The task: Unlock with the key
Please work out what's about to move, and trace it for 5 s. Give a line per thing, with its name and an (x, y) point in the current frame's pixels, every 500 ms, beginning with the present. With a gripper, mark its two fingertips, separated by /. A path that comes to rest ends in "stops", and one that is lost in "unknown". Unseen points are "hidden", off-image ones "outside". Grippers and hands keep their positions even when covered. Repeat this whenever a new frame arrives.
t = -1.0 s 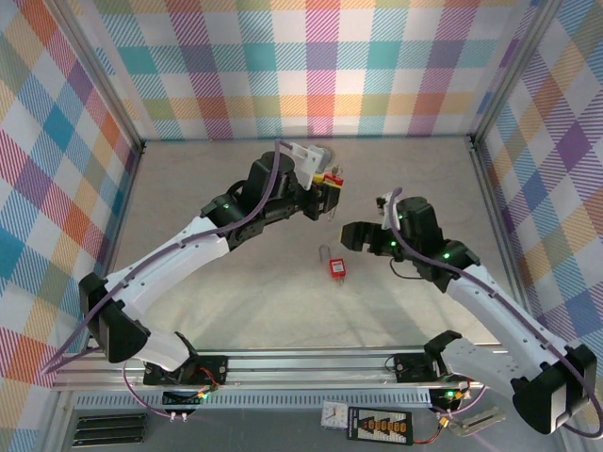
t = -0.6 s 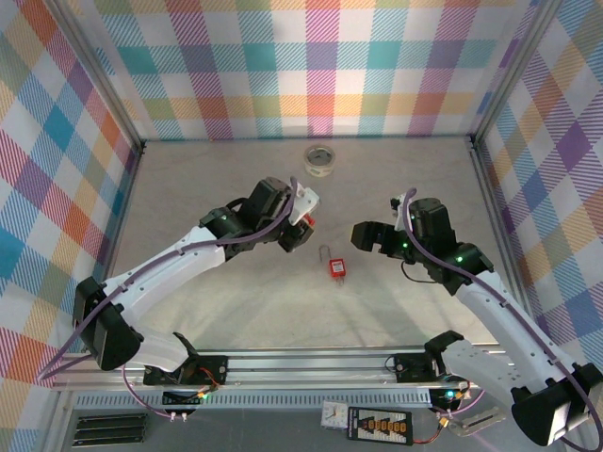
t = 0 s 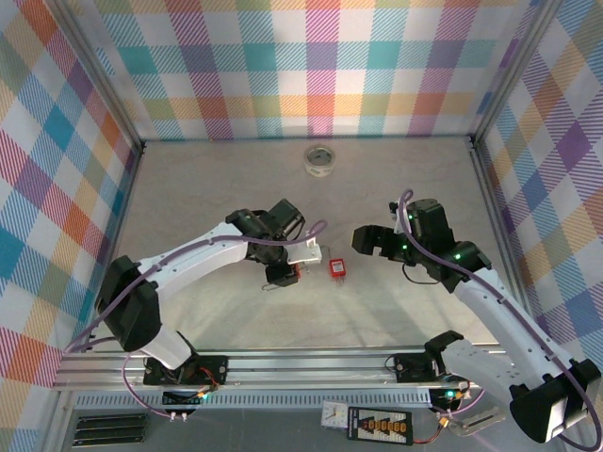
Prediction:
red padlock with key: (287, 276) (290, 286) (293, 287) (294, 286) (294, 286) (294, 286) (294, 286) (295, 281) (301, 277) stops
robot's left gripper: (289, 268)/(292, 279) (292, 280)/(293, 290) (300, 274)/(301, 284) (301, 249)/(307, 275) (246, 221)/(276, 248) (224, 230)/(257, 252) (221, 233)/(254, 255) (221, 233)/(253, 254) (219, 235)/(252, 257) (217, 236)/(250, 256) (223, 244)/(257, 256)
robot's right gripper: (355, 238)/(382, 242) (360, 240)/(388, 244) (363, 245)/(391, 249) (361, 248)/(389, 251) (318, 278)/(342, 268) (295, 290)/(309, 267) (295, 289)/(305, 268) (300, 284)/(306, 273) (303, 282)/(312, 279) (297, 284)/(317, 282) (328, 240)/(364, 236)

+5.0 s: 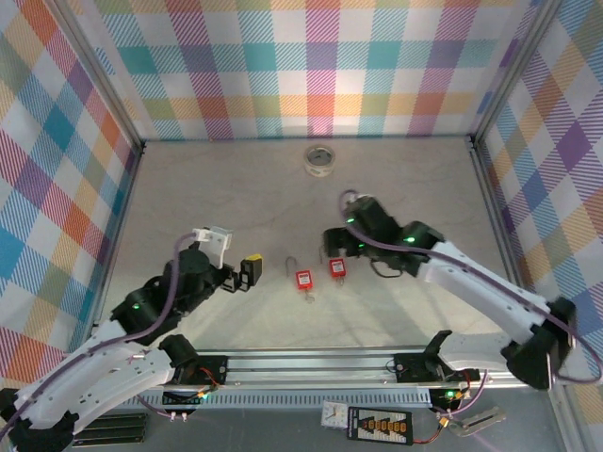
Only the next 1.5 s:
robot's left gripper: (223, 244)/(257, 256) (192, 232)/(227, 230) (194, 234)/(227, 233) (192, 219)/(223, 217)
robot's right gripper: (331, 239)/(367, 235) (406, 239)/(441, 243) (398, 230)/(431, 230) (407, 212)/(439, 215)

